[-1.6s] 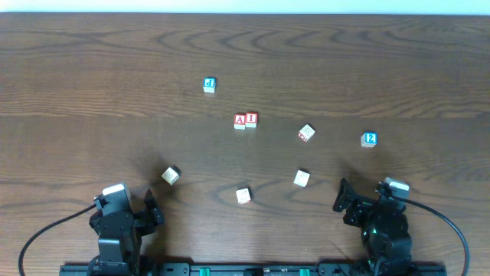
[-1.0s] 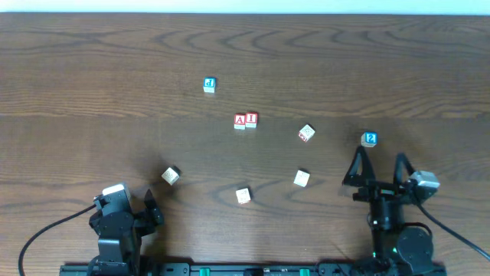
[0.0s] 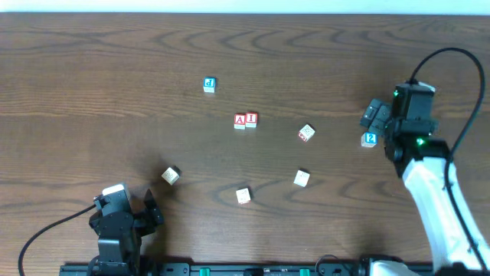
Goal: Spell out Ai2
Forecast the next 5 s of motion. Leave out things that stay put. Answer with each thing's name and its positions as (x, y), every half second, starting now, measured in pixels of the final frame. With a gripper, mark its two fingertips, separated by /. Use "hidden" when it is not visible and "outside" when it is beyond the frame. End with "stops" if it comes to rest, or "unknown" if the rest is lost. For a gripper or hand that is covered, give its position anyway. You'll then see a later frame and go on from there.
robot's right gripper: (375, 108)/(413, 125) (360, 133)/(396, 145) (358, 135)/(394, 141) (358, 133)/(395, 137) (353, 141)/(382, 142) (359, 139)/(380, 140) (362, 141)/(375, 142) (364, 140)/(373, 141) (351, 98)/(360, 99) (280, 91)/(289, 89) (266, 92)/(275, 92)

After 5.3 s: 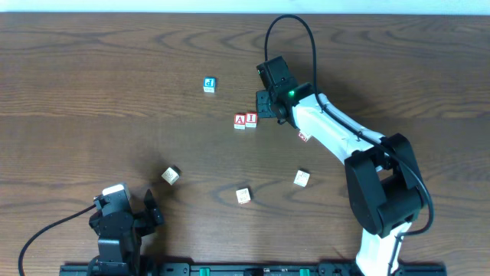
robot's right gripper: (266, 104)/(274, 103) (262, 108)/(271, 107) (264, 114)/(272, 114) (261, 117)/(269, 117) (262, 118)/(270, 118) (261, 120)/(270, 120) (262, 121)/(270, 122) (262, 122)/(270, 123) (259, 122)/(271, 123) (259, 118)/(273, 118) (260, 109)/(273, 110)

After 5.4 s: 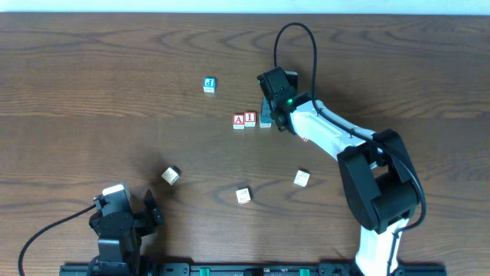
robot's right gripper: (278, 109)/(278, 109) (274, 117)/(274, 117) (269, 115)/(269, 115) (269, 115)/(269, 115) (299, 97)/(299, 97) (344, 138)/(360, 141) (338, 144)/(378, 152) (342, 153)/(385, 156) (343, 158)/(384, 158) (344, 158)/(385, 158) (346, 157)/(389, 157)

